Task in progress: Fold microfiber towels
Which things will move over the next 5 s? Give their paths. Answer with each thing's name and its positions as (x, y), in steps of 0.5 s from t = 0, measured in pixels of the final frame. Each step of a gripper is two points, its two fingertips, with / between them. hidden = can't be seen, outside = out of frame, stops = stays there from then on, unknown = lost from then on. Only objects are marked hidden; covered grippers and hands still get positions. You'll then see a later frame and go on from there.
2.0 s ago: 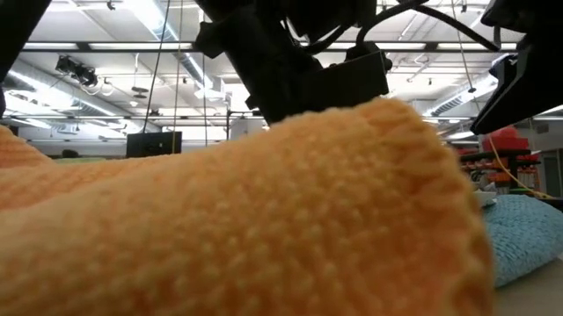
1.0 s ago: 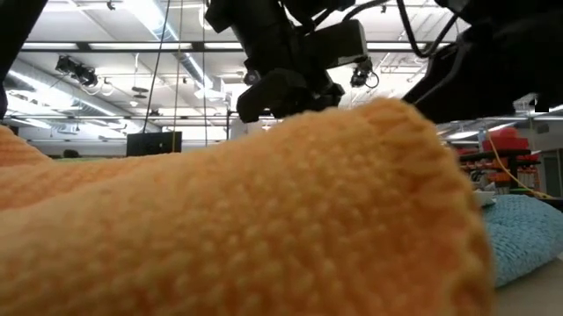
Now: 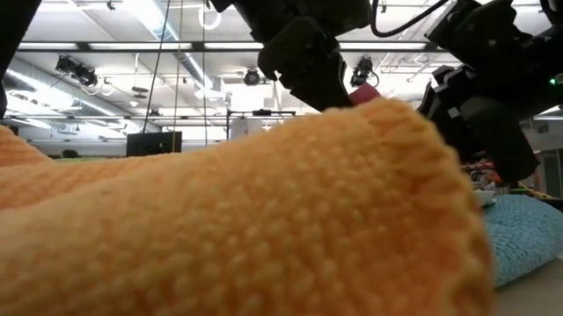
pink microfiber towel: (383, 145) (403, 141) (442, 121) (413, 97) (400, 104) hidden hidden hidden hidden hidden hidden
robot's left gripper: (358, 130)/(358, 131) (342, 141)/(337, 142) (337, 167)/(333, 170) (365, 148)/(364, 149) (375, 138)/(376, 139) (375, 139)/(376, 139) (375, 139)/(376, 139) (370, 143)/(371, 144) (370, 144)/(370, 144) (365, 148)/(366, 148) (362, 150)/(362, 150)
robot's right gripper: (381, 155)/(382, 146) (403, 139)/(403, 138) (431, 97)/(431, 98) (405, 85)/(406, 86) (391, 107)/(393, 107) (395, 137)/(397, 137) (410, 155)/(412, 154) (409, 172)/(411, 171) (403, 180)/(405, 179) (384, 185)/(397, 182) (374, 153)/(389, 152)

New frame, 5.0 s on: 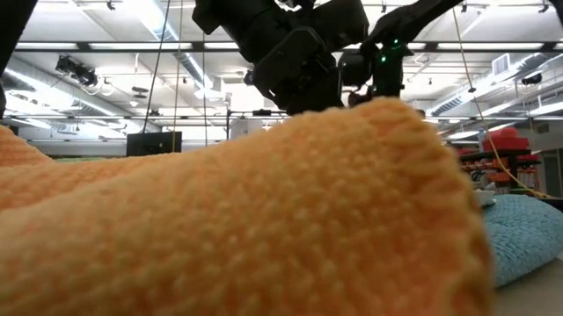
clear plastic bin: hidden hidden hidden hidden hidden hidden (389, 177) (396, 177) (405, 177) stops
robot's right gripper: (374, 153)/(389, 152) (407, 175)/(405, 173) (395, 185)/(389, 182) (398, 199)/(394, 196) (403, 189)/(404, 187) (385, 184)/(386, 180) (400, 198)/(402, 195) (422, 198)/(427, 194) (405, 178)/(411, 175) (405, 196)/(408, 192) (431, 195)/(436, 190)

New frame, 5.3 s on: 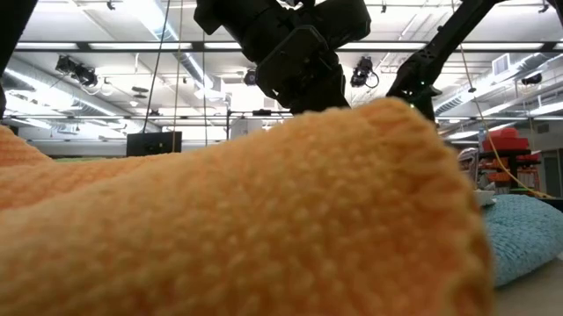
robot's right gripper: (432, 195)/(437, 190) (418, 176)/(425, 173) (445, 184)/(446, 182) (413, 185)/(414, 184) (423, 162)/(424, 160) (410, 153)/(420, 154) (406, 173)/(425, 174) (405, 186)/(419, 187) (408, 183)/(409, 183) (404, 160)/(404, 160) (404, 173)/(407, 174)

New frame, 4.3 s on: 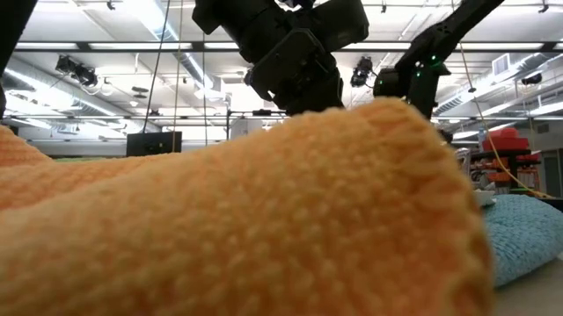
robot's left gripper: (362, 150)/(362, 151) (362, 150)/(362, 151) (362, 150)/(362, 151) (362, 150)/(362, 151) (362, 150)/(362, 151) (362, 151)/(362, 151) (367, 146)/(368, 147) (365, 148)/(365, 149) (364, 149)/(364, 150) (364, 149)/(364, 150) (342, 161)/(342, 162)
robot's right gripper: (404, 167)/(405, 167) (405, 167)/(407, 167) (404, 177)/(413, 179) (416, 181)/(428, 183) (412, 187)/(422, 188) (406, 177)/(414, 179) (390, 147)/(403, 152) (362, 159)/(376, 166) (357, 160)/(370, 166) (362, 167)/(364, 168) (340, 140)/(340, 140)

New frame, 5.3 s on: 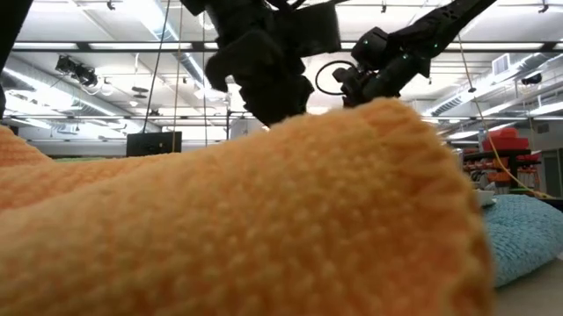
robot's left gripper: (313, 157)/(311, 158) (289, 183)/(287, 184) (290, 180)/(288, 181) (289, 181)/(287, 182) (291, 179)/(290, 180) (299, 176)/(298, 177) stops
robot's right gripper: (332, 133)/(332, 134) (313, 113)/(314, 113) (327, 138)/(327, 138) (356, 144)/(357, 144) (383, 159)/(385, 160) (391, 174)/(397, 177) (384, 154)/(398, 159) (374, 133)/(387, 137) (394, 142)/(394, 139) (413, 160)/(410, 156) (402, 140)/(401, 137)

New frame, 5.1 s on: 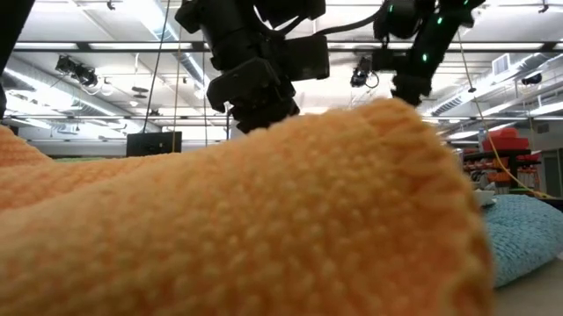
orange microfiber towel: (255, 224) (255, 224) (255, 224) (255, 224) (255, 224) (255, 224) (218, 219) (182, 187) (235, 133) (310, 95) (296, 110)
robot's left gripper: (299, 176)/(298, 176) (253, 157)/(251, 156) (95, 111)/(88, 109) outside outside outside outside outside outside outside outside
robot's right gripper: (389, 128)/(389, 126) (397, 104)/(395, 110) (384, 88)/(381, 94) (366, 74)/(360, 83) (384, 107)/(377, 116) (370, 99)/(364, 108) (369, 99)/(364, 107) (352, 64)/(347, 70) (392, 52)/(379, 61) (377, 63)/(368, 68) (353, 93)/(348, 93)

